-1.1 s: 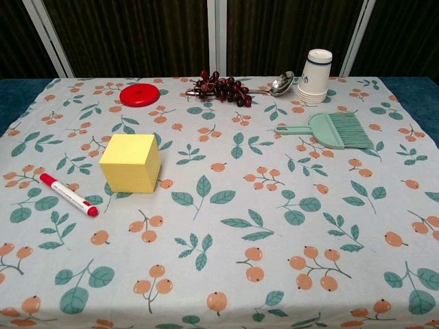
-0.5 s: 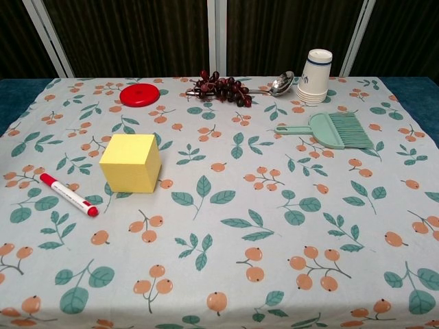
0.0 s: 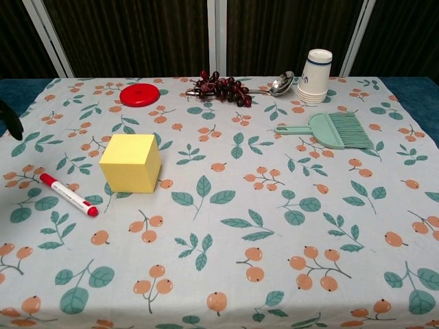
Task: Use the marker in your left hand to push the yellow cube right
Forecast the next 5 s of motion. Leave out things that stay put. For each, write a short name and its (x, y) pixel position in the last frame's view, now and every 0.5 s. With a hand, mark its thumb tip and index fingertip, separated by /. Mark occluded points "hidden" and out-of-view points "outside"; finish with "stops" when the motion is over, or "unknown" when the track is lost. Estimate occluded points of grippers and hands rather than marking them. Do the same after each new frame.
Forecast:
red and white marker: (69, 195) (69, 195) (69, 195) (69, 195) (69, 195) (69, 195) (64, 193) (47, 180) (35, 167) (62, 163) (104, 162)
yellow cube: (131, 163) (131, 163) (131, 163) (131, 163) (131, 163) (131, 163) (131, 163) (131, 163) (131, 163) (139, 163) (158, 163)
five-fingered robot hand: (0, 178)/(20, 138) (41, 203)/(75, 171) (62, 204)/(83, 185) (65, 203)/(80, 189) (66, 203)/(75, 192) (69, 203)/(75, 193) (66, 201)/(66, 192) (55, 188)/(57, 178) (44, 175)/(45, 164) (68, 170)/(69, 160) (106, 169)/(108, 160)

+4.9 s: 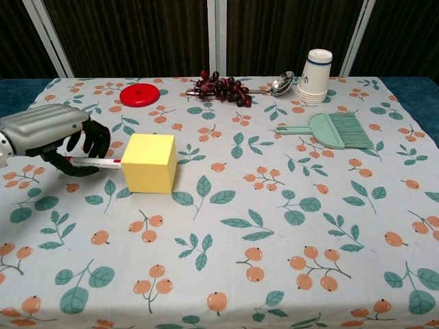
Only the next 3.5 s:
red and white marker: (96, 162) (134, 162) (184, 158) (176, 163) (214, 167) (203, 163) (130, 171) (104, 171)
yellow cube: (150, 163) (193, 164) (248, 164) (250, 166) (281, 165) (292, 167) stops
five-fingered robot hand: (97, 169)/(99, 160) (139, 169)/(142, 160) (190, 166)/(193, 154) (182, 170)/(184, 160) (220, 175)/(221, 164) (208, 171)/(211, 159) (129, 173)/(138, 161) (62, 149)/(73, 128)

